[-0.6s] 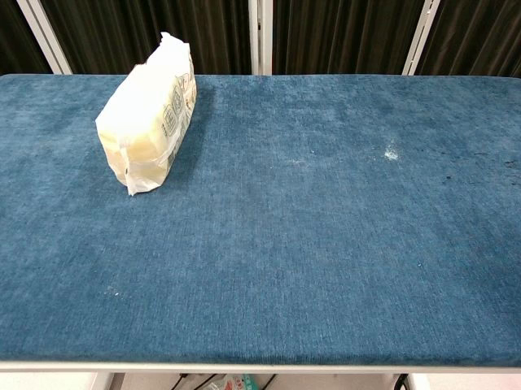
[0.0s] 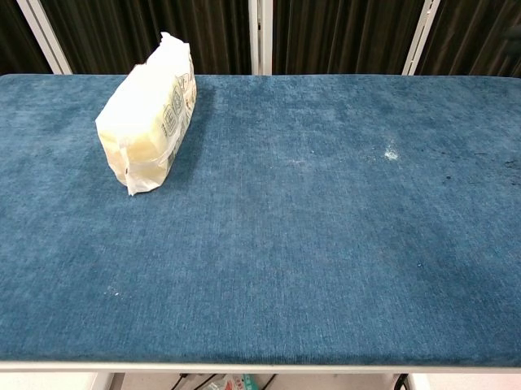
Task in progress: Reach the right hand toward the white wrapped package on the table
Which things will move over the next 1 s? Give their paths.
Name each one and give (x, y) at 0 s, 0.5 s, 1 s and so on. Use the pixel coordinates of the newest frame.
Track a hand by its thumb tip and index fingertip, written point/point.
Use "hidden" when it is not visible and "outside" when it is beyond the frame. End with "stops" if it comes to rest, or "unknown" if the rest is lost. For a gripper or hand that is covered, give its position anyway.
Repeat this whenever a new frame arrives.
right robot hand: outside (269, 139)/(176, 62) (173, 146)/(78, 99)

